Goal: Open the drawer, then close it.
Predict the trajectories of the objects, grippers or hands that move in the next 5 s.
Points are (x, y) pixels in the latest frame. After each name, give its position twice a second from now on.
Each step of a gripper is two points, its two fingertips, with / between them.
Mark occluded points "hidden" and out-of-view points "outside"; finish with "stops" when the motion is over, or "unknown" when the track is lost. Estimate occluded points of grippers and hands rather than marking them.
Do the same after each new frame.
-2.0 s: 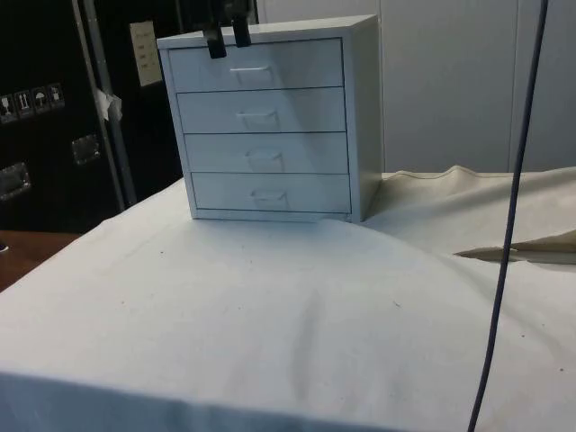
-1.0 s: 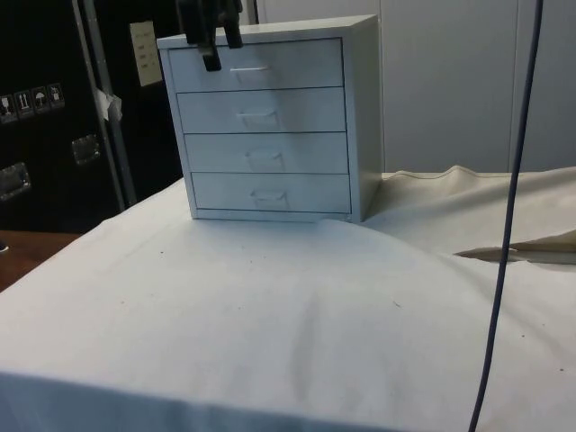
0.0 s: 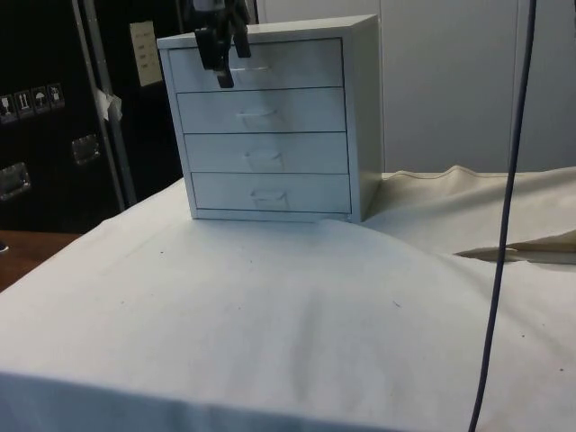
white metal drawer: (257, 66) (257, 66) (256, 67) (255, 67) (250, 70) (245, 71) (241, 73) (236, 74) (235, 81) (236, 89) (237, 97)
black robot gripper: (227, 85)/(245, 56) (233, 94)/(248, 61) (239, 88)/(248, 67) (245, 83)/(248, 73) (239, 85)/(241, 78) (232, 87)/(234, 80) (225, 90)/(227, 83) (218, 92)/(219, 86) (209, 100)/(214, 80) (200, 109)/(210, 72) (192, 119)/(205, 65)

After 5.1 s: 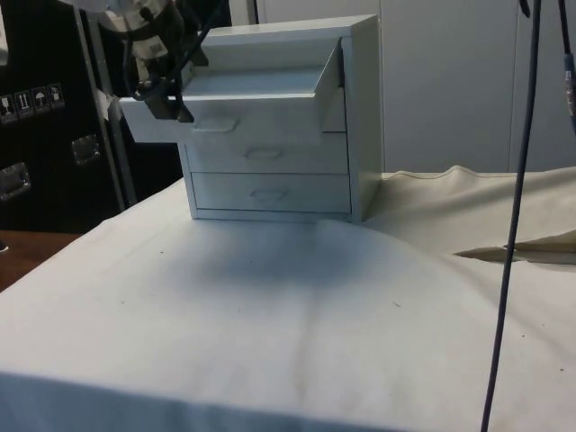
white metal drawer: (237, 98) (237, 100) (237, 101) (237, 101) (237, 101) (237, 101) (237, 98) (238, 95) (239, 86) (242, 78) (247, 72)
black robot gripper: (190, 121)/(204, 63) (179, 133)/(197, 73) (182, 128)/(194, 88) (188, 120)/(193, 104) (198, 117)/(200, 112) (210, 126)/(212, 120) (216, 117)/(217, 110) (221, 107)/(222, 101) (226, 89)/(226, 84) (231, 76)/(231, 71) (238, 68)/(239, 63)

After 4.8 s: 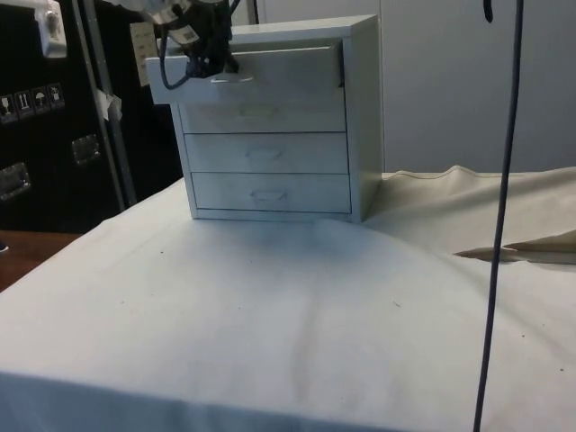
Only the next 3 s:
white metal drawer: (245, 74) (250, 69) (256, 67) stops
black robot gripper: (235, 70)/(236, 65) (244, 65)/(245, 59) (253, 59)/(254, 54) (256, 58)/(256, 52) (242, 57)/(243, 51) (231, 59)/(232, 53) (225, 64)/(228, 51)

